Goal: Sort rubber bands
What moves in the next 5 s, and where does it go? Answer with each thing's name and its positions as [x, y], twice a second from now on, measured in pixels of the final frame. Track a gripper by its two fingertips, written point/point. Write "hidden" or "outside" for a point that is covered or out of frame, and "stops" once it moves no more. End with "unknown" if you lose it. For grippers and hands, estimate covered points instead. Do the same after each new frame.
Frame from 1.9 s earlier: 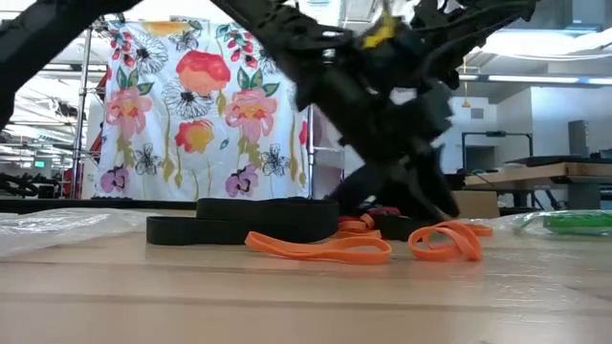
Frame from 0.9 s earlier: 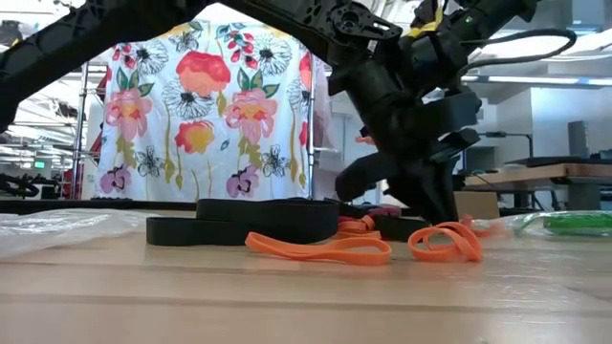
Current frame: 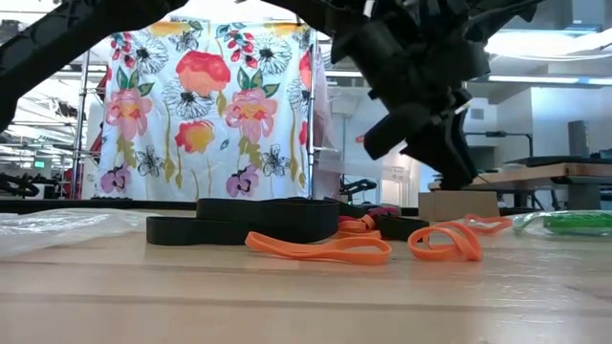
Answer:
clear plastic zip bag: [364, 128] [364, 128] [364, 128] [364, 127] [364, 121] [375, 102] [385, 88] [392, 86] [369, 117] [314, 105] [335, 106]
thin orange rubber band: [486, 225] [479, 223] [471, 222] [465, 221] [463, 222] [464, 222] [466, 225] [408, 200] [345, 56] [349, 43] [334, 75]
small folded orange rubber band: [367, 139] hidden hidden hidden hidden hidden hidden hidden [360, 136] [311, 116] [342, 116]
robot's left gripper: [472, 176]/[467, 182] [495, 224]/[485, 235] [461, 244]/[456, 247] [420, 195]/[420, 195] [440, 196]/[434, 199] [449, 217]/[433, 228] [434, 235]/[427, 238] [392, 196]/[392, 196] [320, 43]/[320, 43] [351, 27]/[351, 27] [330, 82]/[330, 82]
robot's right gripper: [399, 91]/[399, 91] [403, 95]/[403, 95] [401, 93]/[401, 93] [398, 85]/[398, 85] [400, 82]/[400, 82] [407, 64]/[407, 64] [399, 36]/[399, 36] [401, 45]/[401, 45] [399, 79]/[399, 79] [353, 81]/[353, 81] [347, 69]/[347, 69]

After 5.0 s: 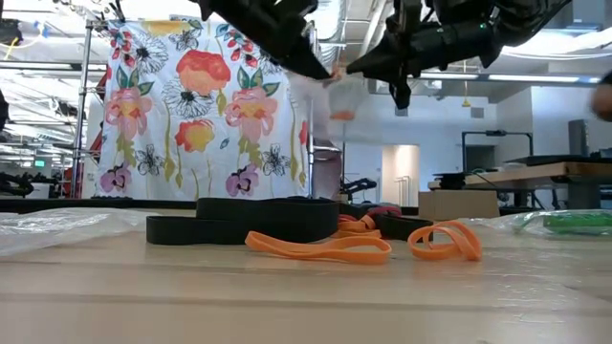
clear plastic zip bag: [335, 106] [348, 118] [329, 118] [332, 122] [340, 126] [342, 124] [340, 119] [344, 120] [344, 120] [342, 118] [332, 115]
thin orange rubber band: [334, 75] [324, 92] [325, 92] [333, 103] [343, 116] [345, 119] [342, 115] [343, 117] [343, 118] [341, 116] [330, 114]
thin orange rubber band: hidden hidden hidden hidden hidden hidden hidden hidden hidden [307, 98] [320, 59]
small folded orange rubber band: [342, 116] [353, 124] [333, 128] [336, 134] [344, 139] [345, 137] [340, 130] [341, 132] [341, 133] [339, 130] [331, 128]
robot's left gripper: [330, 82]/[330, 82] [313, 101]/[313, 101] [323, 80]/[323, 81] [320, 73]/[324, 75] [267, 45]/[270, 46] [274, 82]/[275, 74] [300, 188]/[294, 185] [305, 216]/[296, 215] [304, 218]/[298, 218] [315, 161]/[315, 161] [326, 12]/[326, 12]
robot's right gripper: [347, 69]/[347, 69] [345, 64]/[345, 64] [346, 71]/[346, 71] [349, 78]/[349, 78] [365, 81]/[365, 81] [369, 84]/[369, 84] [367, 72]/[367, 72] [370, 77]/[370, 77] [370, 77]/[370, 77] [369, 75]/[369, 75] [366, 74]/[366, 74]

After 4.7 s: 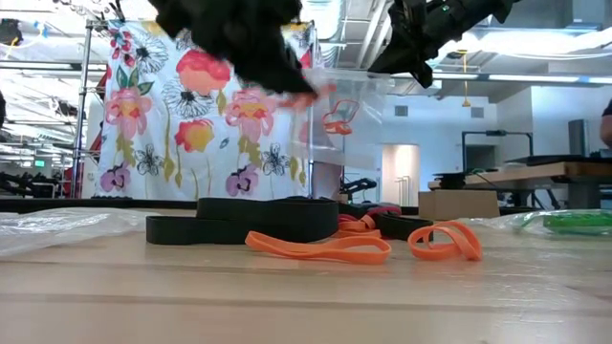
clear plastic zip bag: [340, 118] [327, 114] [322, 110] [338, 103] [355, 96] [358, 94] [335, 95] [331, 119] [333, 121] [335, 124] [337, 125]
thin orange rubber band: [340, 115] [323, 113] [319, 110] [333, 104] [347, 97] [351, 95] [338, 98] [329, 130] [332, 133] [337, 138] [339, 140]
thin orange rubber band: [307, 98] [329, 32] [355, 51] [348, 61] [341, 71] [336, 78] [335, 86] [326, 124] [332, 129] [337, 134] [339, 137]
small folded orange rubber band: [338, 129] [327, 127] [323, 123] [344, 114] [364, 104] [370, 102] [344, 112] [330, 140] [333, 146] [338, 152] [340, 154]
robot's left gripper: [315, 94]/[315, 94] [333, 28]/[333, 28] [352, 41]/[352, 41] [340, 73]/[340, 73] [329, 90]/[329, 90] [335, 81]/[338, 78] [316, 45]/[320, 36] [273, 98]/[270, 90] [292, 201]/[282, 202] [297, 226]/[289, 229] [301, 207]/[301, 207]
robot's right gripper: [368, 75]/[368, 75] [361, 71]/[361, 71] [355, 65]/[355, 65] [348, 49]/[348, 49] [348, 45]/[348, 45] [348, 46]/[348, 46] [351, 58]/[351, 58] [360, 75]/[360, 75] [361, 76]/[361, 76] stops

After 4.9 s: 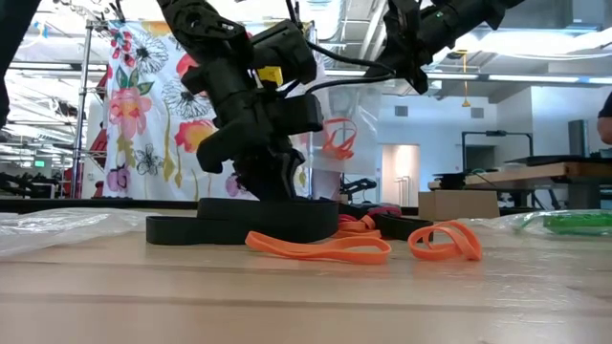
clear plastic zip bag: [337, 125] [337, 126] [338, 126] [339, 127] [339, 128] [338, 127] [336, 126] [334, 124] [346, 154] [358, 184] [365, 202]
thin orange rubber band: hidden [298, 84] [199, 128] [185, 189] [198, 190] [229, 152] [280, 107] [342, 56] [316, 80] [289, 104] [267, 114]
robot's left gripper: [295, 225]/[294, 225] [299, 63]/[299, 63] [208, 122]/[207, 121] [205, 162]/[200, 166] [191, 220]/[188, 221] [214, 196]/[214, 196] [304, 32]/[304, 32] [350, 49]/[350, 49] [345, 83]/[345, 83] [330, 99]/[330, 99] [263, 117]/[263, 117]
robot's right gripper: [363, 79]/[363, 79] [364, 80]/[364, 80] [364, 80]/[364, 80] [365, 82]/[365, 82] [366, 83]/[366, 83] [365, 80]/[365, 80] [364, 80]/[364, 80] [362, 77]/[362, 77] [356, 67]/[356, 67] [368, 85]/[368, 85] [361, 103]/[361, 103]

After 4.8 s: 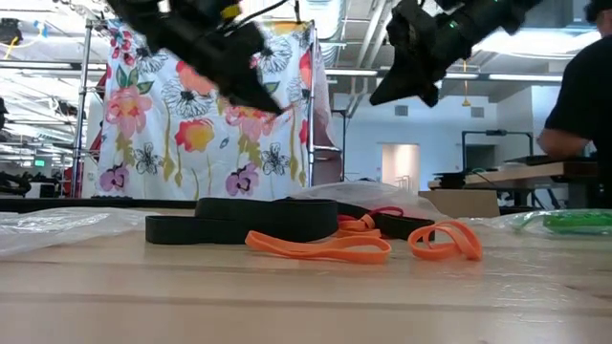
clear plastic zip bag: [365, 202] [365, 202] [365, 202] [365, 202] [365, 203] [370, 201] [370, 192] [344, 156] [311, 118] [316, 113] [326, 130]
thin orange rubber band: hidden hidden hidden hidden hidden hidden hidden hidden [304, 152] [320, 148] [329, 159]
thin orange rubber band: hidden hidden hidden hidden hidden hidden hidden hidden [302, 146] [319, 143] [328, 156]
thin orange rubber band: [274, 118] [258, 109] [243, 99] [238, 98] [238, 99] [238, 100] [238, 101] hidden hidden [338, 31] [336, 65]
small folded orange rubber band: hidden hidden hidden hidden hidden hidden hidden hidden [315, 168] [327, 163] [336, 172]
robot's left gripper: [280, 116]/[280, 116] [255, 76]/[255, 76] [248, 87]/[248, 87] [246, 90]/[246, 90] [246, 90]/[246, 90] [246, 90]/[246, 90] [243, 88]/[243, 88] [256, 24]/[256, 24] outside [343, 30]/[343, 30] [338, 63]/[338, 63]
robot's right gripper: [371, 102]/[371, 102] [330, 115]/[332, 125] [320, 156]/[339, 162] [330, 191]/[345, 185] [334, 172]/[349, 168] [358, 198]/[373, 192] [392, 177]/[392, 177] [367, 63]/[367, 63] [337, 71]/[337, 71] [332, 59]/[332, 59] [335, 79]/[335, 79]

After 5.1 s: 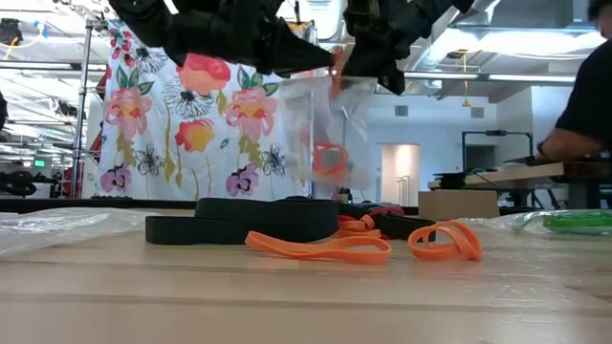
clear plastic zip bag: [328, 134] [331, 131] [334, 129] [344, 121] [351, 121] [342, 148] [342, 154] [334, 152] [338, 134] [354, 114] [360, 116]
thin orange rubber band: [330, 161] [335, 161] [340, 161] [354, 152] [365, 149] [352, 178] [347, 184] [338, 187] [340, 171] [355, 151] [360, 152]
thin orange rubber band: [329, 159] [334, 159] [339, 159] [352, 149] [362, 147] [350, 176] [345, 182] [337, 184] [339, 168] [355, 148] [359, 149]
thin orange rubber band: [336, 74] [334, 72] [333, 70] [323, 87] [311, 110] [306, 127] [307, 111] [312, 99] [326, 76] [348, 67] [355, 107]
small folded orange rubber band: [337, 174] [342, 174] [347, 174] [365, 162] [377, 157] [360, 184] [354, 192] [345, 197] [347, 183] [362, 163] [367, 163]
robot's left gripper: [336, 62]/[336, 62] [337, 64]/[337, 64] [335, 69]/[335, 69] [326, 96]/[326, 96] [316, 115]/[316, 115] [314, 119]/[314, 119] [315, 115]/[317, 109] [315, 109]/[318, 99] [290, 36]/[288, 25] [257, 11]/[250, 2] [260, 26]/[254, 17]
robot's right gripper: [338, 85]/[338, 85] [341, 82]/[341, 82] [338, 79]/[338, 79] [333, 69]/[333, 69] [326, 83]/[326, 83] [323, 103]/[323, 103] [332, 114]/[332, 114] [334, 113]/[334, 113] [349, 80]/[349, 80] [375, 68]/[375, 68] [382, 83]/[382, 83]

